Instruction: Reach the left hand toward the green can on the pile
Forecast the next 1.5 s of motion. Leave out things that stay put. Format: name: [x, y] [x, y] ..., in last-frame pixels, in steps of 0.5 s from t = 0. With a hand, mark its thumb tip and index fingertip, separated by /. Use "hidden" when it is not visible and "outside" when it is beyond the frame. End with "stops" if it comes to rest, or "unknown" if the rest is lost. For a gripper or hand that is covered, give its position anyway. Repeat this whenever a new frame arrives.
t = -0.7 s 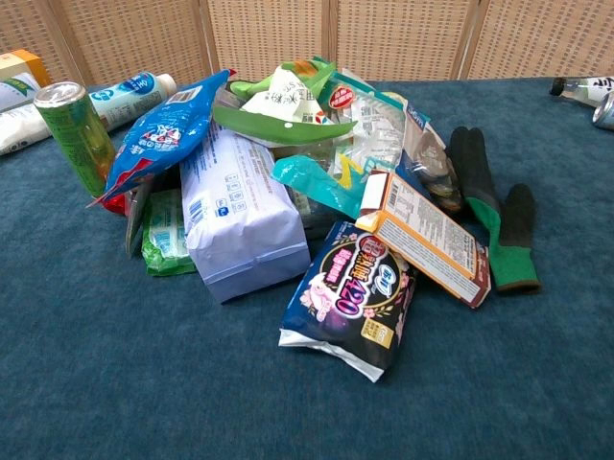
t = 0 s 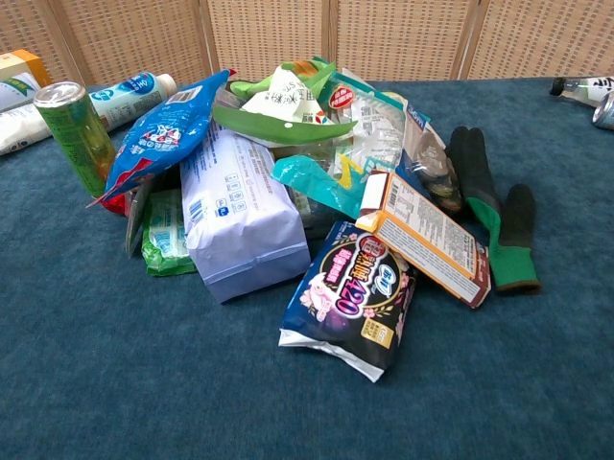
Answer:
five-fingered robot hand: outside outside [95, 153]/[64, 79] [114, 147]/[81, 90]

